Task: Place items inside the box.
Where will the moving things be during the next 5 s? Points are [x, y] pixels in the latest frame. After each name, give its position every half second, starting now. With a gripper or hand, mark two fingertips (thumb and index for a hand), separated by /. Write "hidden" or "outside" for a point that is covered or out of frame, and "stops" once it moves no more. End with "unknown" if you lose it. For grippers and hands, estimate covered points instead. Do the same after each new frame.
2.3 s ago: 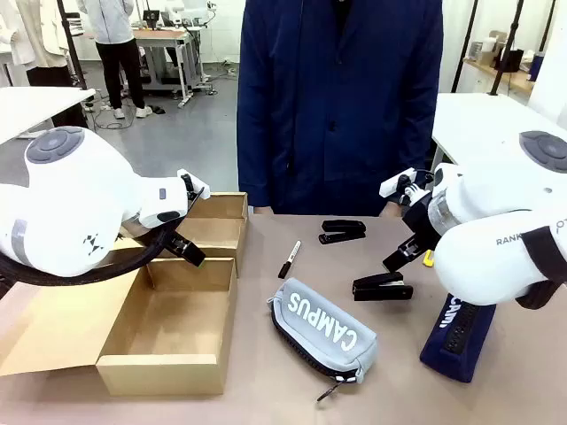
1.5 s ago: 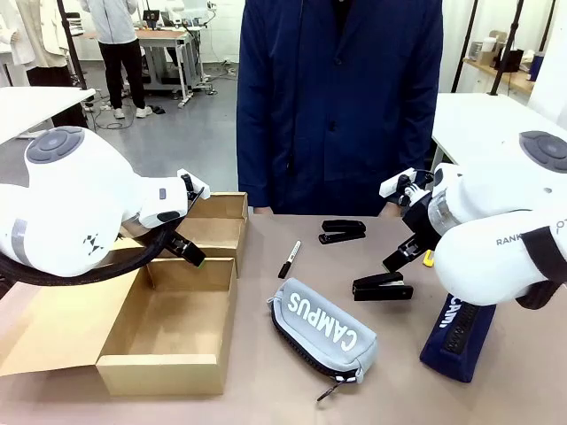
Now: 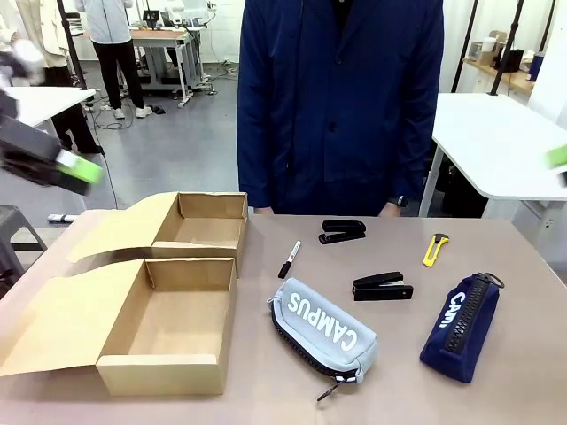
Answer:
navy CAMPUS pencil case: [462, 328] [462, 328] [462, 328] [462, 328] [462, 328] [460, 328] [418, 253] [337, 185] [285, 169] [225, 192] [191, 217]
hand on the left: [270, 227]/[263, 239] [270, 227]/[263, 239] [270, 227]/[263, 240] [269, 228]/[262, 240] [268, 225]/[261, 238] [268, 220]/[260, 232] [272, 213]/[265, 220] [295, 155]/[289, 162] [276, 135]/[269, 149] [225, 165]/[211, 169] [195, 200]/[176, 196]
hand on the right: [377, 221]/[382, 234] [373, 219]/[378, 229] [369, 216]/[375, 225] [365, 213]/[371, 220] [410, 239]/[417, 252] [450, 290]/[466, 314] [423, 228]/[432, 249] [342, 169]/[330, 177] [306, 136]/[309, 151] [343, 181]/[350, 195] [379, 222]/[384, 233]
robot's left gripper: [98, 178]/[91, 189] outside outside outside stops
robot's right gripper: [565, 180]/[551, 157] outside outside outside outside outside outside outside outside [466, 247]/[425, 235] [423, 275]/[379, 276]

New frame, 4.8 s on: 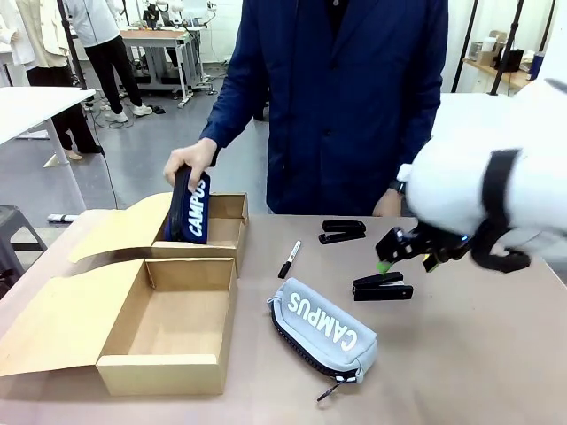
navy CAMPUS pencil case: [188, 209] [193, 222] [193, 224] stops
black stapler: [382, 288] [382, 288] [382, 288] [382, 288] [382, 288] [382, 288] [382, 288] [381, 287] [372, 291] [357, 298] [321, 325]
hand on the left: [191, 189]/[172, 183] [204, 206]/[188, 205] [223, 209]/[211, 212] [242, 211]/[235, 219] outside outside outside [271, 221]/[264, 231] [276, 218]/[269, 228] [277, 214]/[270, 225] [290, 180]/[288, 189]
hand on the right: [375, 219]/[380, 230] [378, 222]/[383, 234] [371, 220]/[376, 232] [363, 217]/[369, 230] outside outside outside outside outside [428, 252]/[437, 261] [371, 182]/[375, 196]
robot's right gripper: [423, 270]/[380, 269] [435, 264]/[391, 261] [439, 259]/[397, 262] [419, 253]/[404, 276] [397, 274]/[411, 302] [391, 268]/[401, 296] [378, 276]/[384, 301] [382, 288]/[383, 295] [387, 286]/[389, 296] [368, 298]/[364, 307] [313, 350]/[311, 358]

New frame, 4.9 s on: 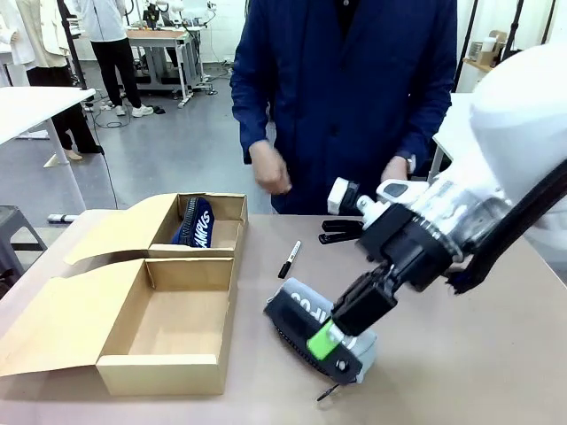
black stapler: [313, 337] [356, 275] [443, 191] [361, 205] [230, 291] [199, 304] [163, 301] [133, 304] [153, 300] [173, 296] [174, 309]
yellow utility knife: hidden [299, 170] [230, 203] [216, 228] [222, 235] [225, 236] [226, 236] hidden hidden hidden hidden
hand on the left: [289, 182]/[283, 190] [297, 171]/[307, 185] [231, 206]/[228, 215] [218, 231]/[207, 241] [223, 240]/[211, 246] [235, 230]/[222, 235] [268, 184]/[261, 189] outside outside outside outside
hand on the right: [383, 186]/[387, 199] [325, 167]/[328, 184] [345, 191]/[350, 202] outside outside outside outside [369, 220]/[374, 231] outside outside outside
robot's right gripper: [315, 334]/[313, 341] [342, 305]/[339, 309] [450, 194]/[449, 183] [377, 207]/[374, 198] [220, 323]/[208, 322] [210, 319]/[197, 319] [168, 311]/[150, 307] [140, 323]/[115, 317] [179, 307]/[156, 302] [186, 303]/[160, 296] [196, 302]/[155, 293]

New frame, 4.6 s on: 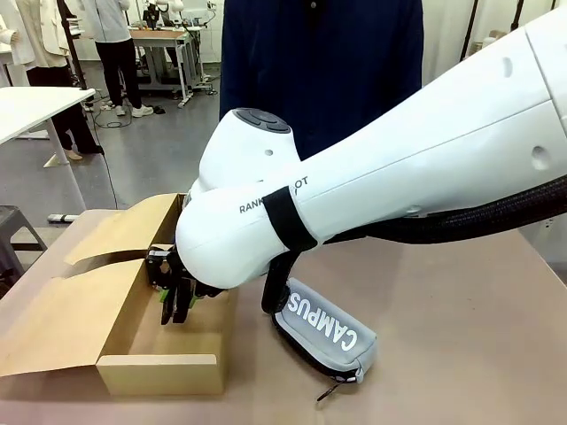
black stapler: [177, 296] [174, 312] [170, 329] [167, 342] stops
white marker with black cap: hidden hidden hidden [290, 259] hidden [248, 219] [214, 231] [217, 236] stops
hand on the left: outside outside outside [293, 254]/[284, 259] [285, 229]/[276, 236] [255, 215]/[249, 224] [230, 206]/[230, 216] [262, 183]/[258, 192] [265, 191]/[260, 200] [261, 206]/[255, 216] [257, 221]/[250, 231]
hand on the right: outside outside outside [394, 222]/[400, 234] [393, 222]/[398, 234] [388, 222]/[393, 234] [384, 222]/[389, 234] [379, 221]/[385, 233] [376, 221]/[381, 232] [373, 220]/[378, 232] [370, 219]/[375, 231]
robot's right gripper: [194, 303]/[156, 293] [198, 302]/[153, 291] [196, 300]/[145, 287] [194, 304]/[138, 293] [325, 287]/[285, 264] [444, 151]/[449, 85] [442, 158]/[444, 95] outside outside stops

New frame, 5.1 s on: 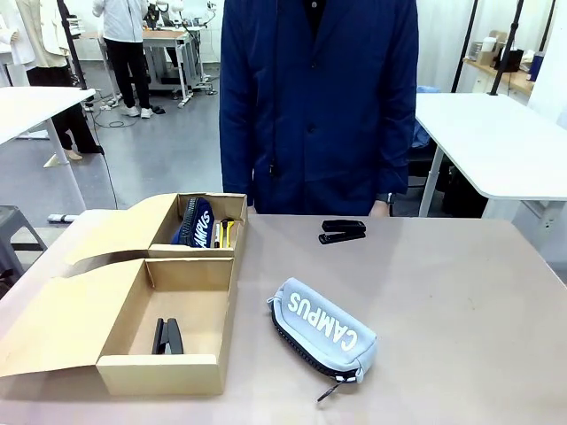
black stapler: [342, 231] [342, 231] [342, 231] [342, 231] [314, 205] [224, 205] [221, 223] [229, 229] [233, 230] stops
hand on the left: [256, 224]/[249, 235] [279, 209]/[272, 217] [301, 194]/[295, 199] [353, 233]/[345, 240] [314, 195]/[311, 210] [233, 200]/[213, 204] [231, 219]/[211, 221] [238, 221]/[220, 231] [237, 219]/[223, 229] [257, 191]/[252, 201] [267, 198]/[262, 208]
robot's right gripper: outside [533, 244]/[516, 195] [483, 270]/[440, 257] [485, 278]/[433, 280] [515, 283]/[462, 262] [441, 284]/[391, 279] [354, 282]/[315, 301] [332, 291]/[295, 316] [331, 292]/[291, 313] [330, 301]/[280, 295] [345, 307]/[294, 313]

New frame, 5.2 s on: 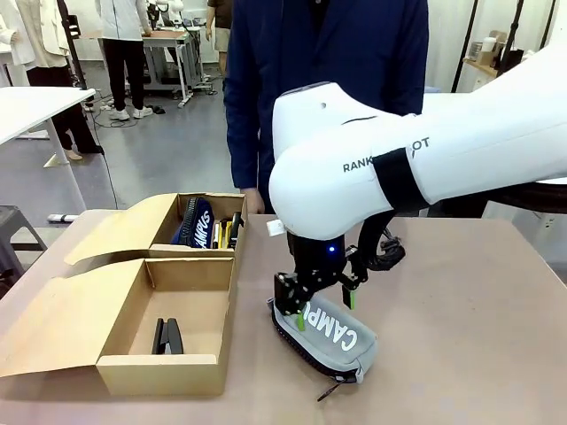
light blue CAMPUS pencil case: [322, 330] [322, 330] [322, 330] [322, 333] [321, 335] [320, 335] [321, 340] [355, 335] [400, 325] [449, 313] [499, 300]
cardboard box with lid: [176, 232] [176, 232] [176, 232] [176, 232] [176, 232] [176, 232] [176, 232] [176, 224] [179, 221] [189, 225] [198, 230]
hand on the left: [263, 212]/[257, 220] outside outside outside [267, 221]/[260, 231] [267, 215]/[260, 225] [214, 182]/[197, 195] [168, 158]/[160, 175] [161, 155]/[160, 171] [203, 176]/[199, 185] [246, 197]/[238, 198]
hand on the right: outside outside outside outside outside [337, 178]/[329, 189] [196, 185]/[192, 196] [133, 187]/[124, 213] [132, 196]/[121, 228] [183, 216]/[177, 237] [235, 236]/[232, 246]
robot's right gripper: [347, 307]/[301, 326] [345, 286]/[318, 319] [337, 292]/[308, 324] [324, 329]/[296, 357] [311, 343]/[308, 345] [316, 337]/[305, 347] [311, 341]/[309, 343] [346, 336]/[342, 336] [349, 317]/[345, 315] [352, 279]/[349, 276] [466, 288]/[464, 285]

